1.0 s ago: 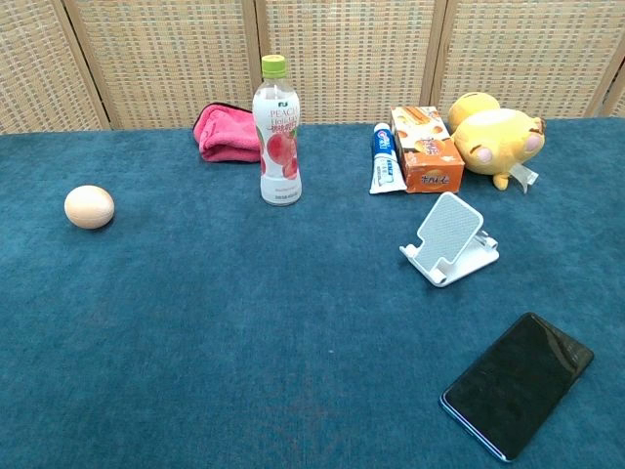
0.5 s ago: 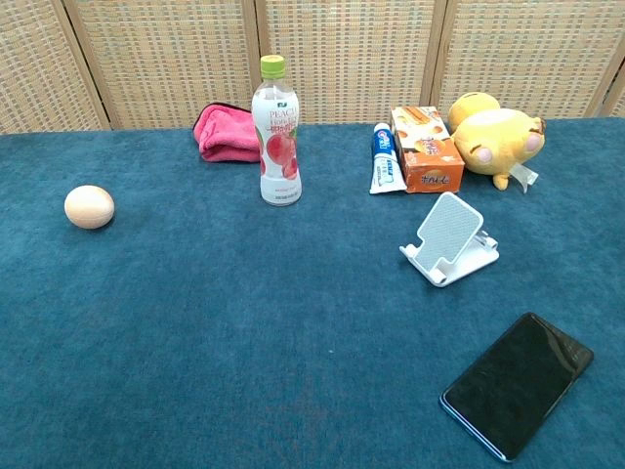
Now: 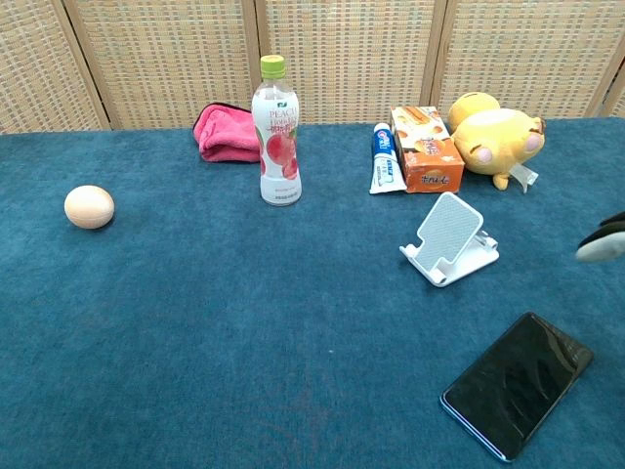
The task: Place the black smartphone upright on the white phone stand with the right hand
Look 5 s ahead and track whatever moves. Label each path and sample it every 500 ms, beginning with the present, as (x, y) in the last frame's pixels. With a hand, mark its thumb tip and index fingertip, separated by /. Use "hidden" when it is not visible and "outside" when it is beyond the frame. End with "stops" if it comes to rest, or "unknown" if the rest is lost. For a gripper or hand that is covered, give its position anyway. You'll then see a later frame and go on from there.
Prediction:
black smartphone: (517, 386) (517, 386) (517, 386) (517, 386) (515, 390) (512, 370) (493, 292) (473, 215) (459, 191) (459, 182) (462, 191)
right robot hand: (623, 357)/(577, 256) (611, 419)/(486, 320) (591, 404)/(477, 325) (591, 407)/(481, 336) (566, 403)/(481, 345) (566, 381)/(485, 323) (544, 309)/(471, 250) (518, 226)/(450, 177) (496, 200)/(433, 161) (494, 192)/(431, 157) (493, 199)/(429, 178)

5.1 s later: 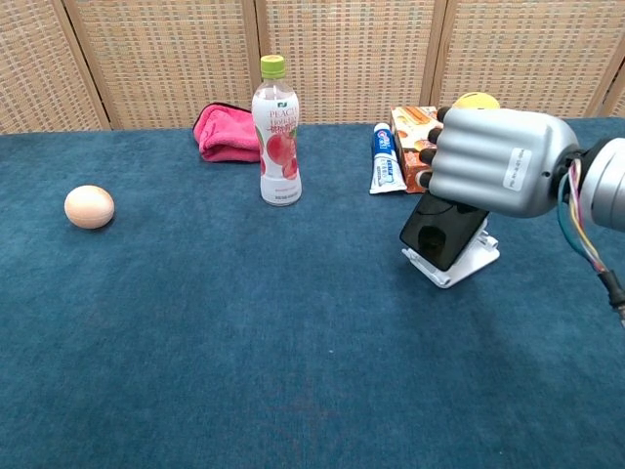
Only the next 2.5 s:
black smartphone: (462, 193) (465, 205) (461, 209) (465, 205) stops
right robot hand: (493, 200)/(429, 183) (492, 214)/(423, 201) (487, 219)/(418, 206) (501, 223)/(426, 209) (550, 148)/(473, 121) outside

